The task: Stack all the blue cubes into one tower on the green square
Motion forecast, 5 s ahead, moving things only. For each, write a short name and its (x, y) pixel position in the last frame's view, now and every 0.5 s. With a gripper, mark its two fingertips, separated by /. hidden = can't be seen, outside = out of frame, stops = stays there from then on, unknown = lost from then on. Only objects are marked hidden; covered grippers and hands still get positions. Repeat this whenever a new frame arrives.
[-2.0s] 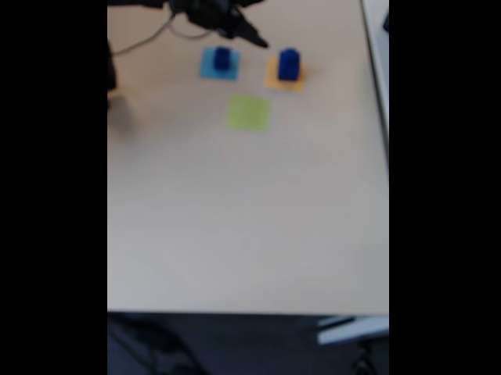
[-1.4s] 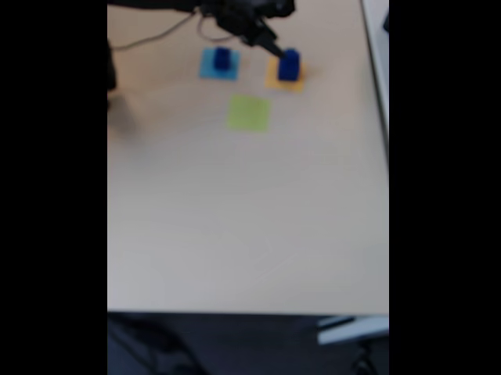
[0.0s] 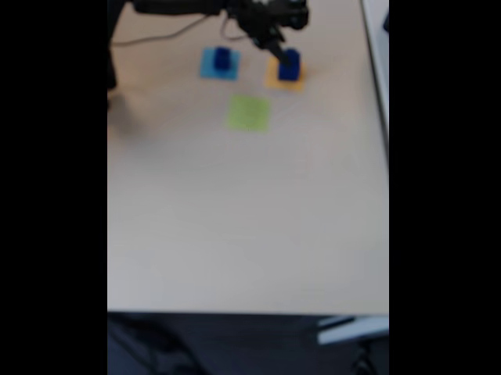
small blue cube: (290, 55) (290, 55) (290, 55) (289, 53) (288, 49) (282, 52) (270, 69) (260, 84) (254, 94) (251, 100) (248, 104)
gripper: (287, 45)/(291, 66) (292, 46)/(296, 66) (292, 48)/(294, 65) (291, 48)/(292, 55) (290, 48)/(291, 53) (286, 44)/(288, 49) (272, 66)/(273, 71) (264, 81)/(264, 87) (257, 94)/(257, 99) (253, 98)/(253, 104) (249, 105)/(248, 110)

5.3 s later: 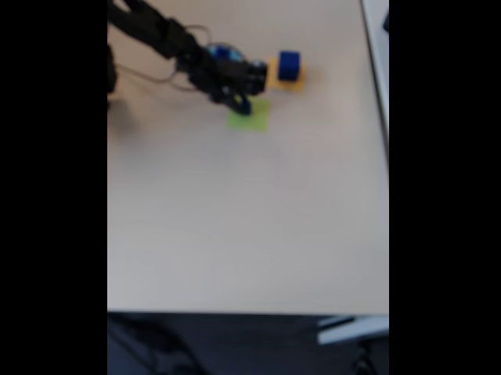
gripper: (249, 106)/(248, 111) (249, 104)/(248, 117) (267, 89)/(269, 109) (265, 46)/(267, 65) (249, 24)/(249, 42) (237, 36)/(237, 52) (231, 39)/(232, 54) (221, 47)/(222, 59) (223, 48)/(224, 61) (228, 45)/(228, 58) (228, 46)/(229, 57)

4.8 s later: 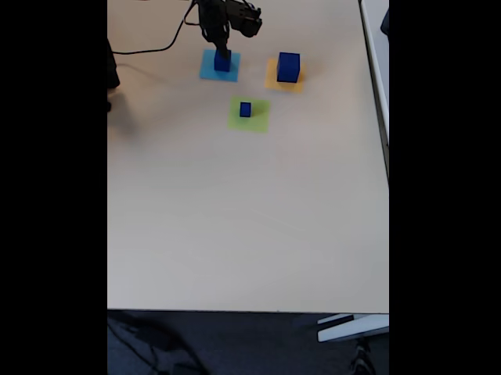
tiny blue cube: (222, 52) (222, 52) (222, 52) (222, 52) (222, 53) (233, 53) (252, 53) (271, 52) (282, 54) (286, 58) (288, 57)
gripper: (228, 46)/(229, 58) (226, 47)/(226, 58) (224, 51)/(223, 62) (223, 53)/(223, 61) (223, 54)/(223, 59) (224, 54)/(224, 56) (245, 41)/(245, 43) (270, 47)/(270, 49) (286, 50)/(286, 52) (291, 56)/(291, 58) (293, 56)/(293, 58)

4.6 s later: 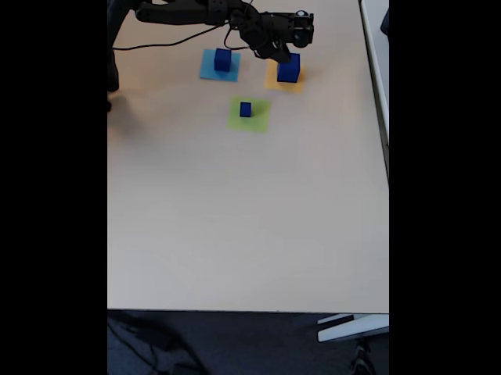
gripper: (291, 56)/(291, 58) (293, 55)/(293, 57) (292, 52)/(292, 54) (290, 55)/(290, 57) (288, 55)/(288, 58) (288, 54)/(288, 60) (289, 52)/(290, 57) (301, 28)/(303, 33) (279, 47)/(281, 63) (264, 70)/(266, 91) (259, 86)/(259, 105)

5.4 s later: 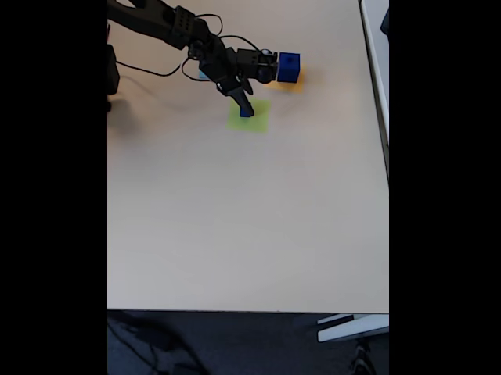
small blue cube: (246, 109) (246, 109) (246, 107) (245, 104) (246, 80) (248, 47) (240, 43) (229, 45) (224, 49) stops
gripper: (254, 95)/(254, 113) (253, 99)/(253, 114) (249, 102)/(250, 111) (249, 101)/(249, 107) (257, 74)/(257, 80) (252, 44)/(252, 51) (243, 38)/(243, 44) (232, 43)/(232, 48) (226, 48)/(226, 54) (227, 49)/(227, 55) (231, 46)/(231, 52)

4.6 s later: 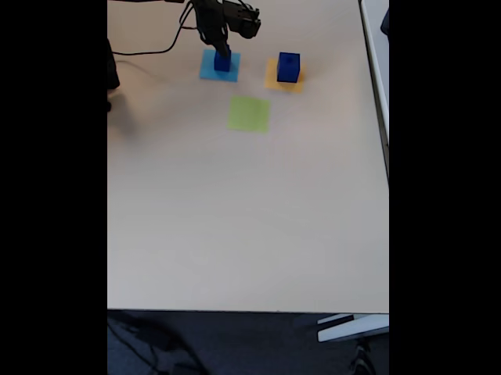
gripper: (228, 48)/(228, 54) (230, 44)/(230, 50) (230, 46)/(229, 51) (229, 47)/(228, 53) (229, 48)/(228, 56) (234, 44)/(233, 55) (252, 32)/(252, 42) (276, 38)/(277, 47) (286, 47)/(288, 55) (291, 52)/(293, 60) (295, 44)/(296, 52)

